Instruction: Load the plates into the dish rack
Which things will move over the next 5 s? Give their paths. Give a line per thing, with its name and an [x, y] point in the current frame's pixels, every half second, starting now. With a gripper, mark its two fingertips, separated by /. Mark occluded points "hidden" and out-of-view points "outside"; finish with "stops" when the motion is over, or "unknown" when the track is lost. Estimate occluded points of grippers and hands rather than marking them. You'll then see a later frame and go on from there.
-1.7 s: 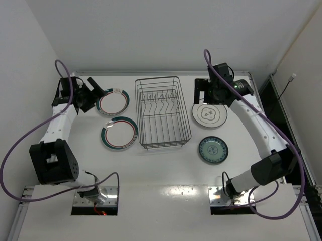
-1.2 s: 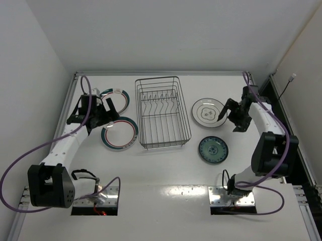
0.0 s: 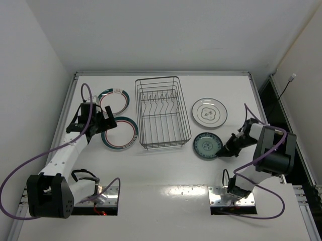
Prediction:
small teal patterned plate: [208, 145] [211, 121] [208, 101] [189, 90] [180, 89] [177, 94] [173, 99] stops
white plate with thin dark rim: [209, 113] [209, 111] [209, 110] [209, 110] [209, 110] [209, 110] [209, 110] [209, 110] [207, 109] [208, 93] [196, 80]
robot's left gripper: [100, 128]/[116, 123] [103, 130]/[118, 125] [104, 130]/[120, 125] [104, 130]/[120, 125] [103, 130]/[119, 125] [103, 130]/[119, 125] [103, 130]/[119, 126] [103, 131]/[119, 126] [104, 131]/[119, 126] [104, 130]/[119, 126] [107, 131]/[122, 127]
robot's right gripper: [218, 155]/[218, 155] [223, 131]/[223, 131] [217, 105]/[217, 105] [197, 91]/[197, 91] [190, 92]/[190, 92] [180, 101]/[180, 101] [183, 95]/[193, 95] [225, 111]/[233, 119] [216, 120]/[219, 124] [219, 108]/[219, 108] [197, 72]/[197, 72]

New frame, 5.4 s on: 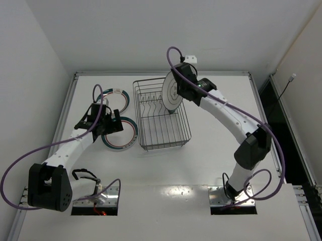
small teal patterned plate: [173, 100] [172, 100] [172, 100] [172, 100] [172, 100] [172, 100] [177, 100] [181, 100] stops
white plate with thin dark rim: [173, 90] [172, 92] [168, 97] [169, 97] [169, 97] [169, 97] [174, 97] [178, 96] stops
plate with green and red rim: [120, 133] [120, 133] [120, 133] [120, 133] [119, 128] [115, 116] [125, 97] [140, 92] [149, 93] [170, 82] [174, 79]
wire dish rack: [161, 114] [161, 114] [161, 114] [161, 114] [161, 114] [161, 114] [166, 113] [169, 112] stops
robot's left gripper: [106, 131]/[122, 127] [106, 131]/[122, 127] [106, 132]/[122, 128] [102, 138]/[115, 130] [114, 143]/[114, 143] [97, 114]/[97, 113] [116, 104]/[116, 104] [120, 95]/[120, 95] [131, 96]/[131, 96] [110, 103]/[119, 95] [93, 121]/[106, 112]
robot's right gripper: [185, 87]/[186, 87] [181, 84]/[181, 84] [170, 93]/[171, 92] [173, 85]/[183, 84] [176, 94]/[186, 92] [176, 91]/[186, 91] [169, 88]/[171, 94] [170, 88]/[171, 95] [170, 96]/[174, 102] [182, 85]/[182, 85] [182, 78]/[183, 77]

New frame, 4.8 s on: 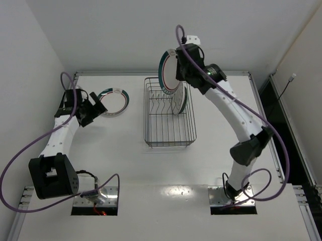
plate with green and red rim: [171, 72] [176, 90] [173, 97] stops
plate with green and red rim: [113, 102] [113, 102] [113, 102] [113, 102] [113, 102] [113, 98] [118, 97] [114, 70] [135, 82] [153, 98] [154, 107]
robot's left gripper: [94, 119]/[107, 110] [93, 123]/[106, 113] [93, 125]/[107, 116] [100, 124]/[111, 114] [108, 123]/[112, 114] [105, 109]/[107, 105] [108, 104]/[108, 104] [95, 75]/[95, 75] [120, 95]/[120, 95] [132, 104]/[132, 104] [134, 108]/[134, 108]
robot's right gripper: [182, 72]/[182, 72] [183, 85]/[183, 85] [177, 97]/[179, 96] [177, 87]/[189, 87] [186, 94]/[198, 93] [189, 95]/[201, 95] [204, 106]/[216, 107] [196, 117]/[206, 117] [178, 114]/[187, 115] [170, 113]/[177, 114] [175, 110]/[181, 111]

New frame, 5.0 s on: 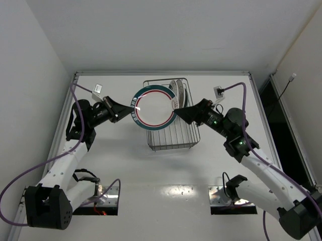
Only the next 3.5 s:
plate with green and red rim: [154, 107] [159, 106] [164, 92] [167, 92] [166, 97] stops
robot's left gripper: [134, 108]/[134, 108] [138, 107]/[138, 107] [123, 118]/[134, 114] [116, 131]/[130, 128] [116, 131]/[130, 129] [118, 132]/[132, 130] stops
robot's right gripper: [175, 110]/[181, 111] [172, 113]/[173, 113] [179, 87]/[179, 88] [177, 97]/[177, 97] [174, 98]/[174, 98] [166, 103]/[170, 103] [170, 71]/[191, 75] [209, 63]/[231, 71]

